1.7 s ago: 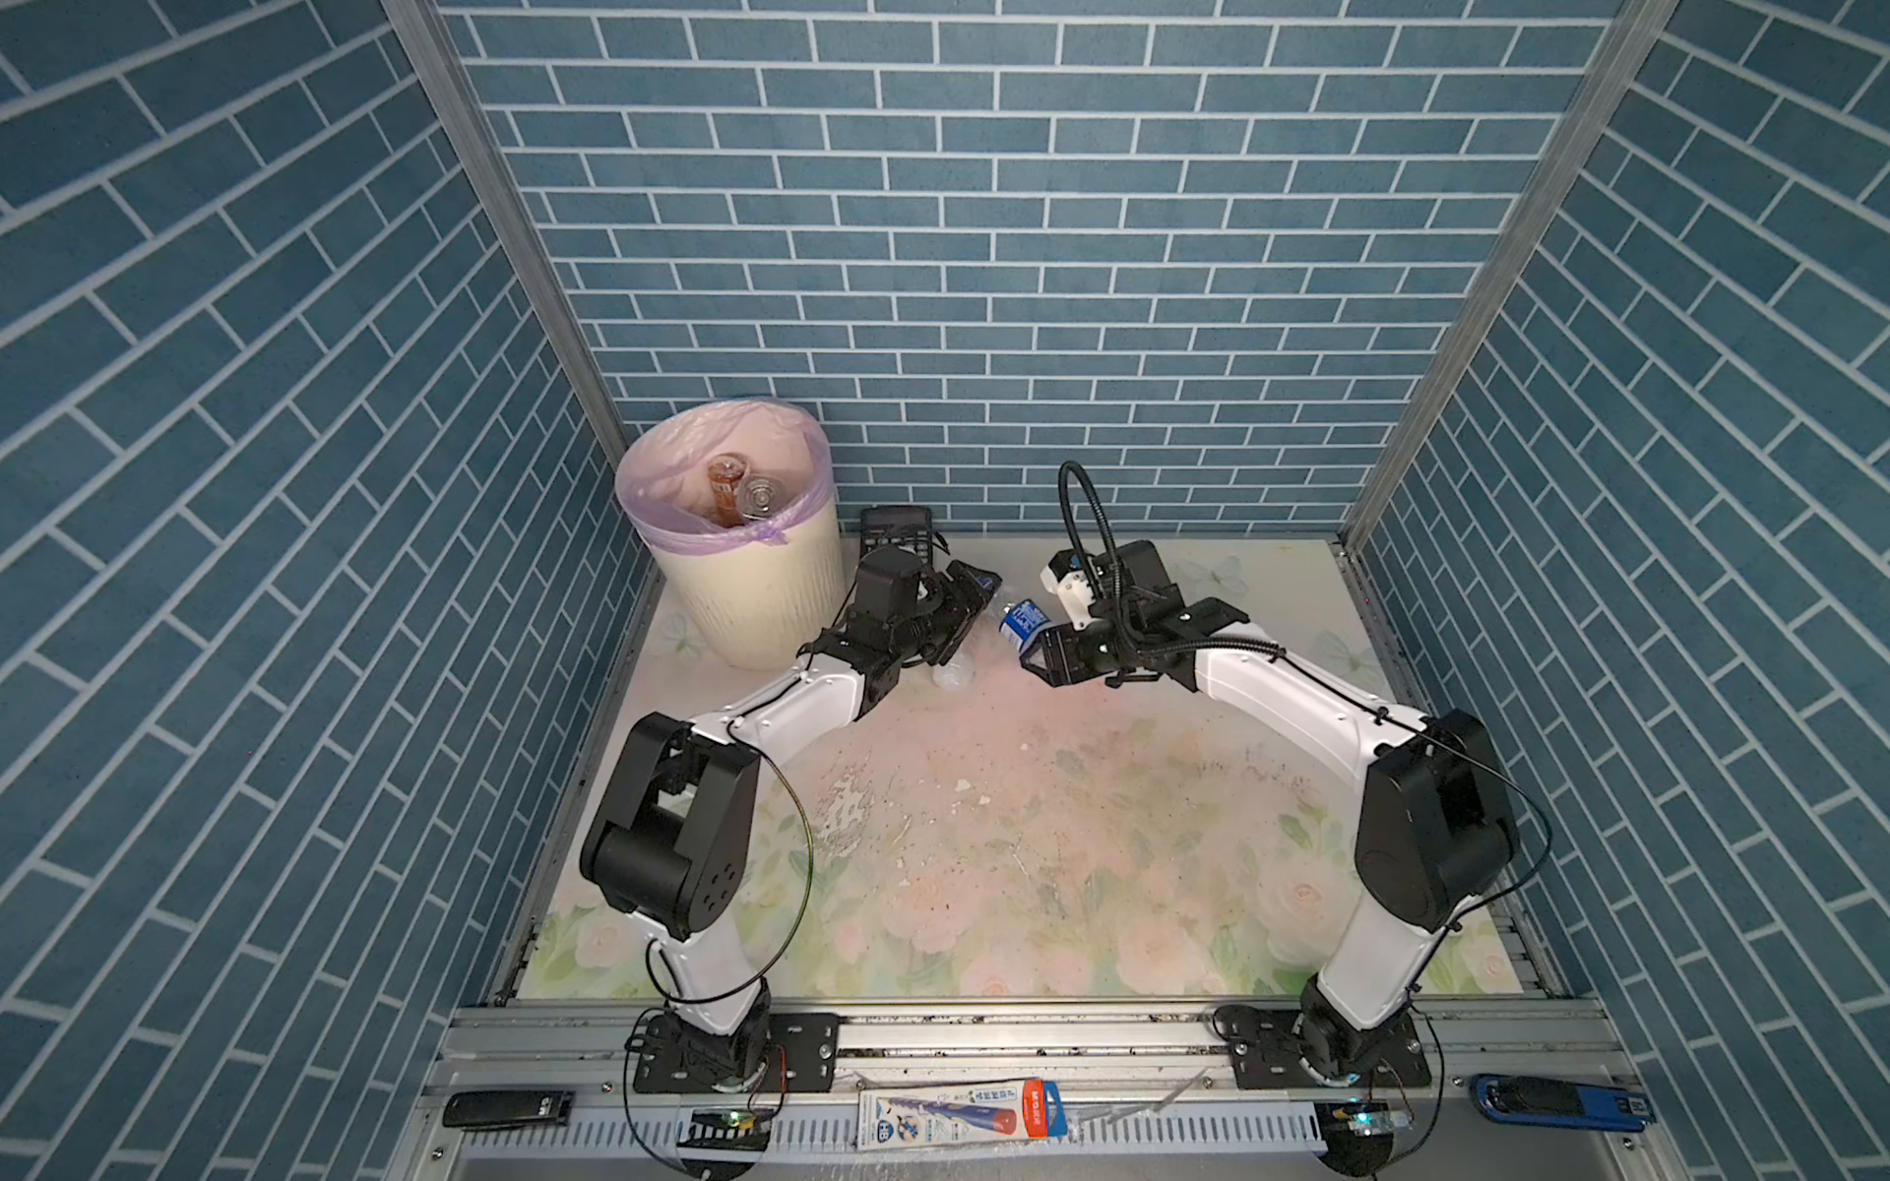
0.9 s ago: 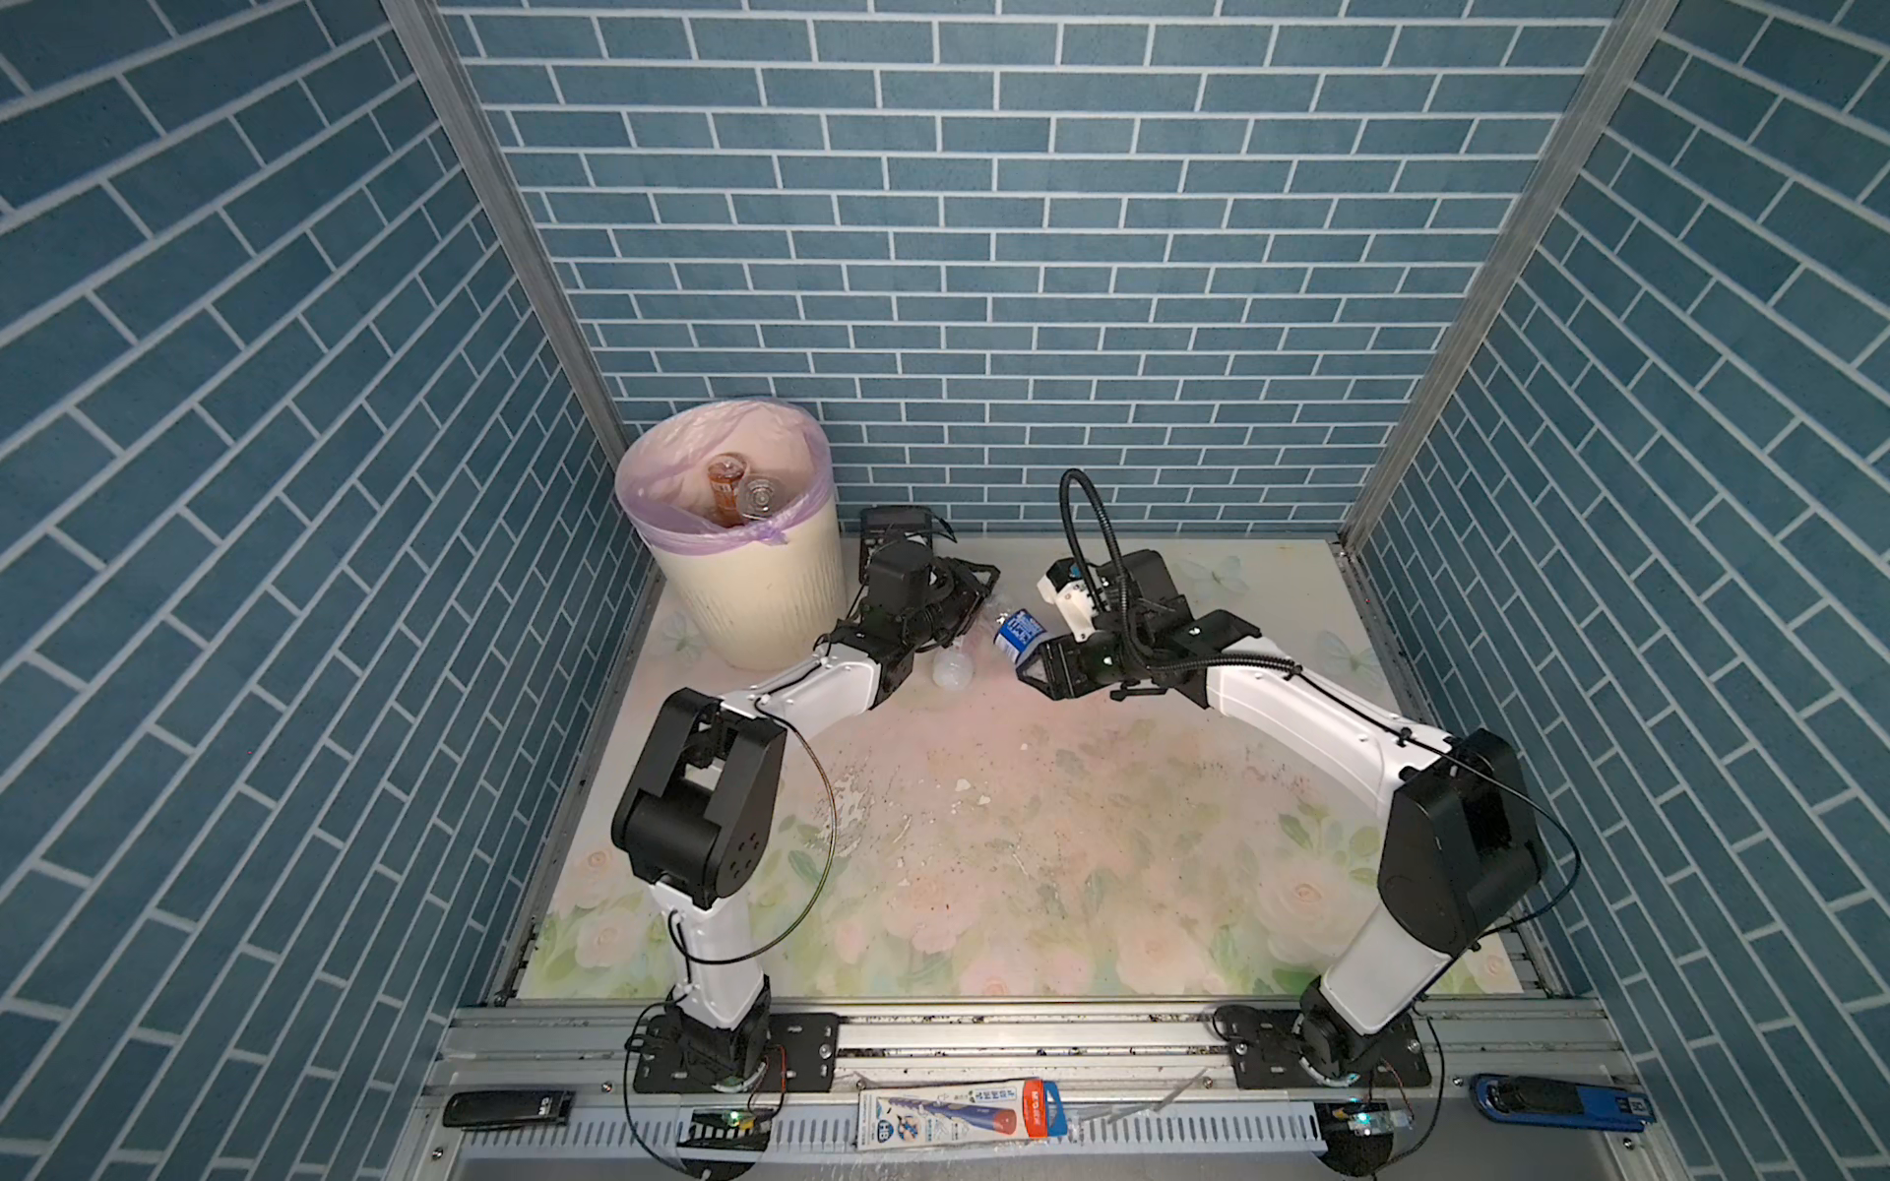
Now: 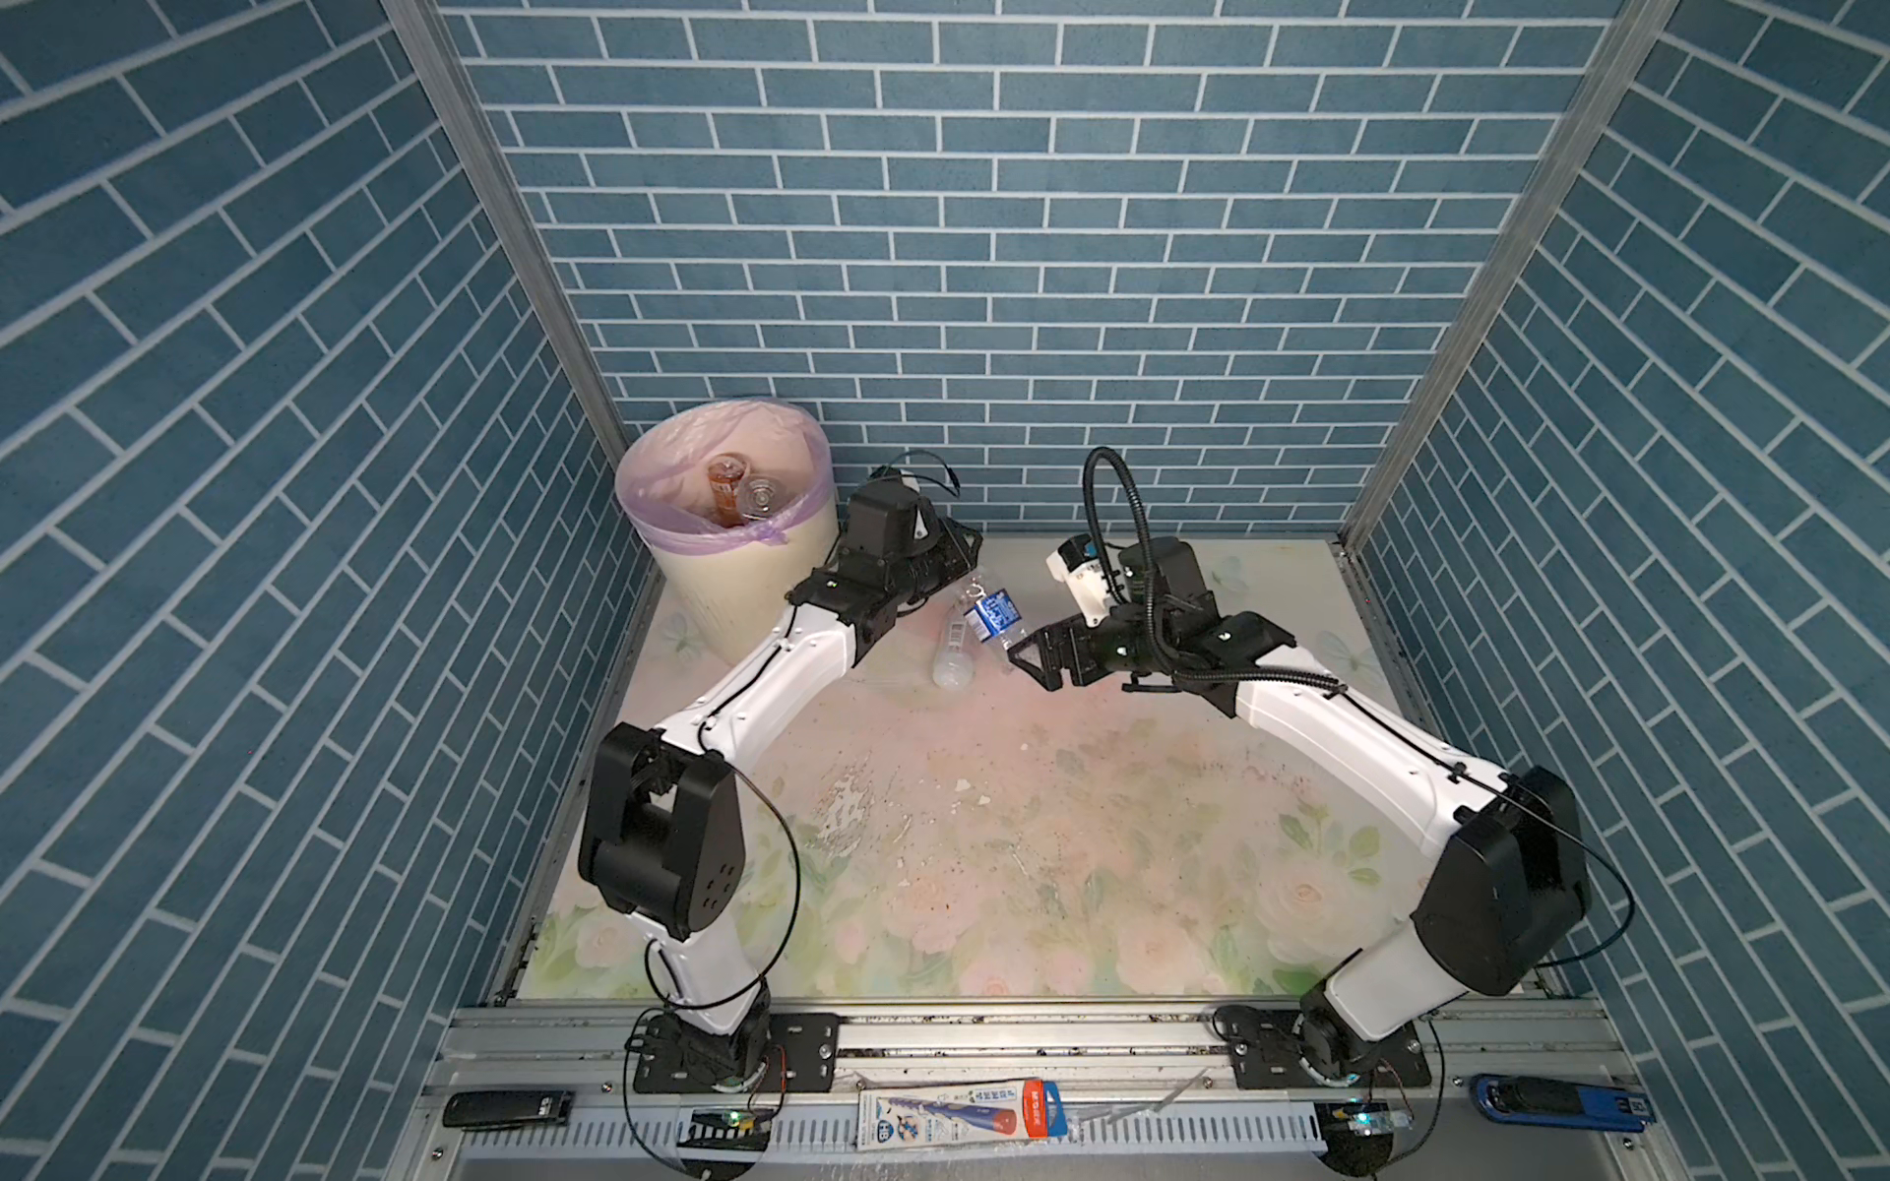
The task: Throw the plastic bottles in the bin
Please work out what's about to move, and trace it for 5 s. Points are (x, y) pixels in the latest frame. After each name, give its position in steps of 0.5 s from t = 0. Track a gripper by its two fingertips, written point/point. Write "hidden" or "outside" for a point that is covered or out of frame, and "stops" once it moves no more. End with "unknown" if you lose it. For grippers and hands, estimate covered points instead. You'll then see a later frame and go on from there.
clear bottle with blue label: (992, 614) (878, 507) hidden hidden hidden hidden (750, 490) stops
robot's left gripper: (961, 547)/(979, 535) (868, 380)/(898, 382) (737, 274)/(773, 284) (696, 286)/(748, 302) (701, 333)/(795, 358) (797, 376)/(887, 385) (890, 582)/(956, 558) (886, 657)/(948, 627) (885, 684)/(941, 649) stops
robot's right gripper: (1011, 653)/(1062, 632) (998, 581)/(1051, 553) (970, 533)/(1019, 505) (957, 545)/(1005, 520) (957, 546)/(1005, 522) (973, 547)/(1027, 533) (979, 616)/(1035, 617) (958, 651)/(1011, 656) (934, 659)/(985, 663) (932, 649)/(984, 656) (950, 614)/(1006, 614)

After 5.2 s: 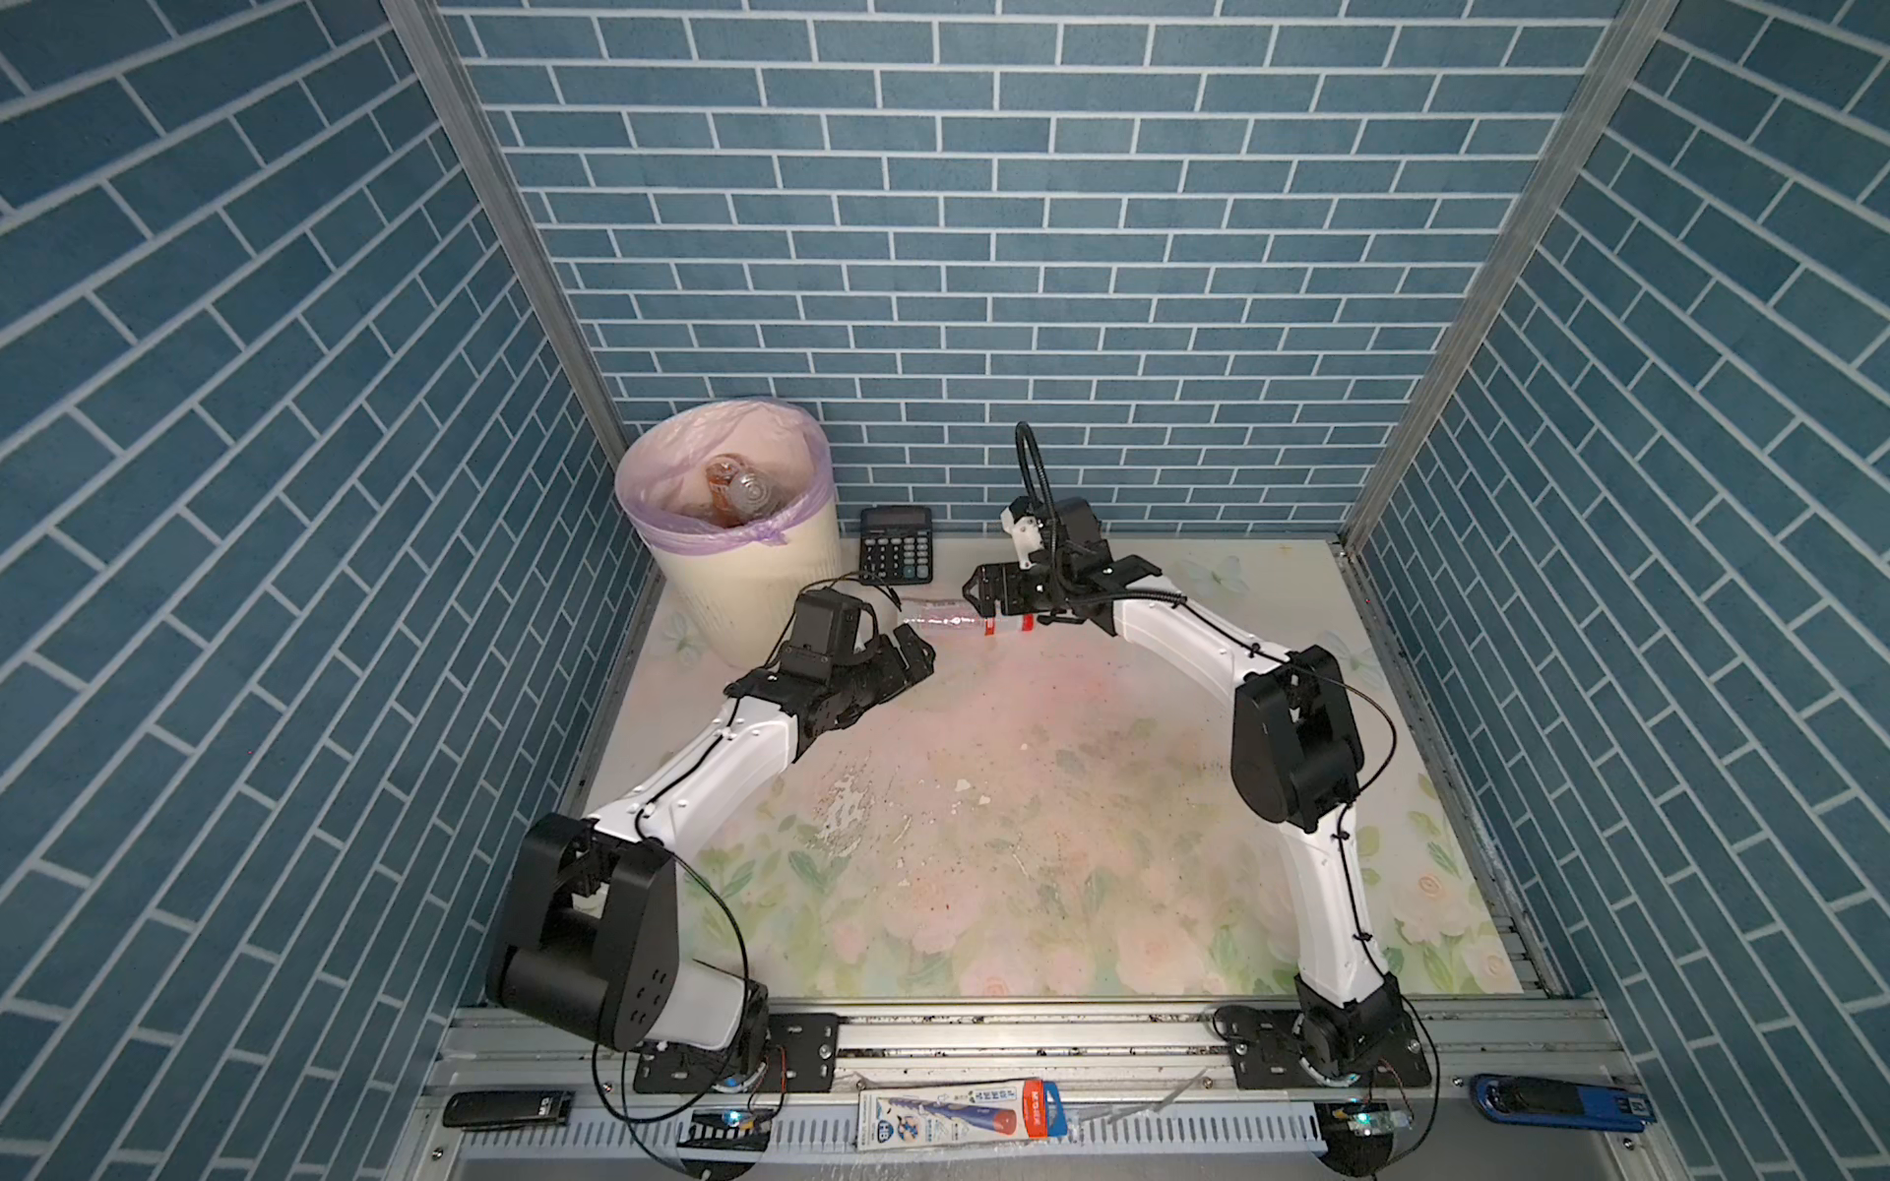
robot's left gripper: (877, 688)/(933, 652) (871, 693)/(927, 658) (873, 696)/(928, 661) (874, 702)/(929, 666) (869, 707)/(925, 671) (868, 706)/(924, 670) (868, 707)/(924, 670) (875, 703)/(927, 663) (912, 655)/(955, 610) (937, 629)/(974, 597) (947, 623)/(971, 603)
robot's right gripper: (965, 590)/(1018, 585) (951, 610)/(994, 598) (943, 616)/(981, 603) (932, 627)/(970, 613) (942, 652)/(980, 636) (951, 670)/(985, 652) (958, 681)/(980, 666) (978, 684)/(990, 676) (995, 671)/(1007, 663) (987, 678)/(999, 670) (980, 684)/(999, 672)

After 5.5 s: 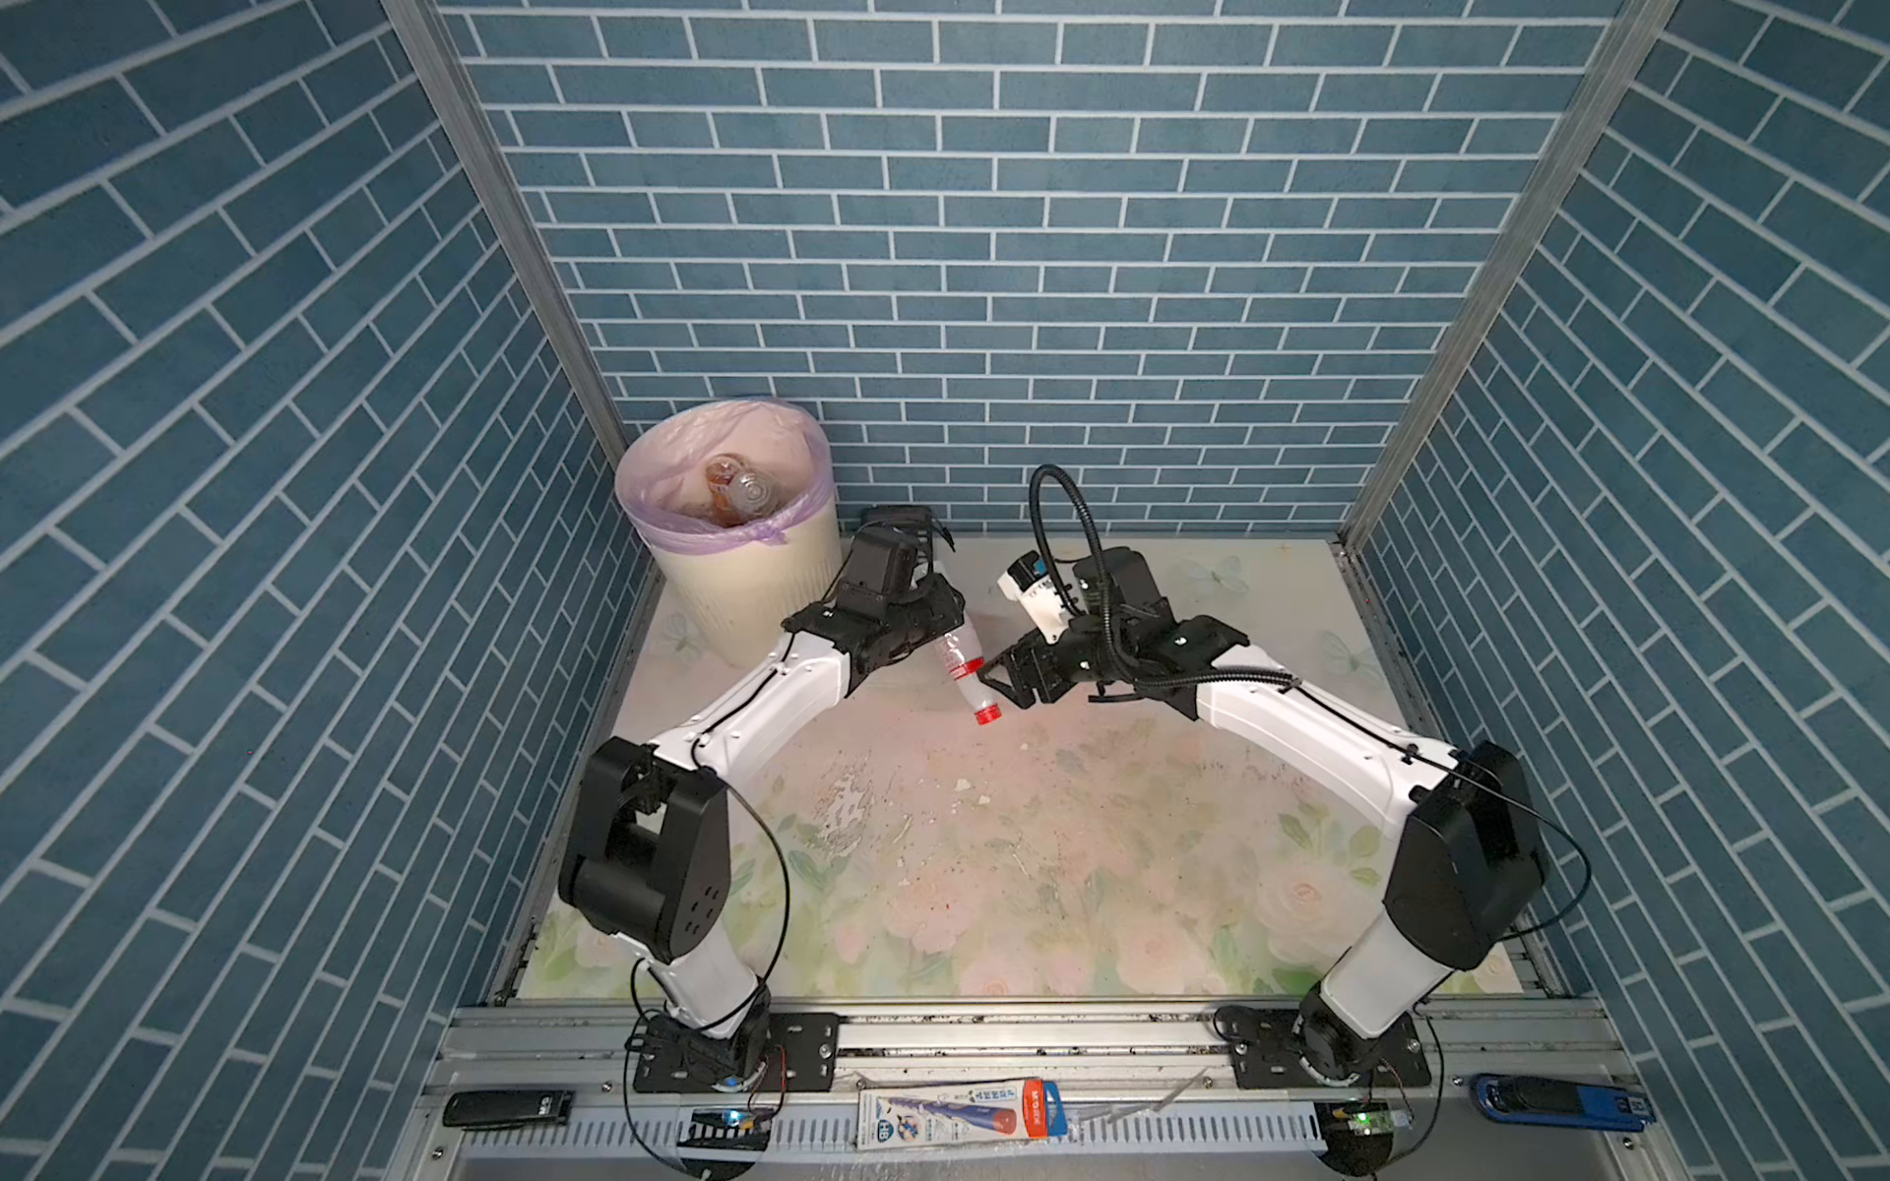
clear bottle with red cap: (963, 658) (847, 505) (723, 387) (756, 466) hidden hidden (789, 464) stops
robot's left gripper: (936, 613)/(963, 599) (805, 444)/(838, 429) (662, 334)/(691, 311) (702, 424)/(759, 380) (725, 392)/(797, 353) (857, 549)/(931, 555) (752, 638)/(829, 639) (692, 707)/(765, 694) (710, 706)/(784, 696) stops
robot's right gripper: (979, 675)/(1020, 646) (963, 622)/(1014, 583) (935, 588)/(984, 548) (931, 602)/(979, 564) (933, 605)/(981, 569) (1050, 588)/(1116, 571) (1200, 639)/(1279, 644) (1265, 664)/(1344, 679) (1290, 694)/(1368, 715) stops

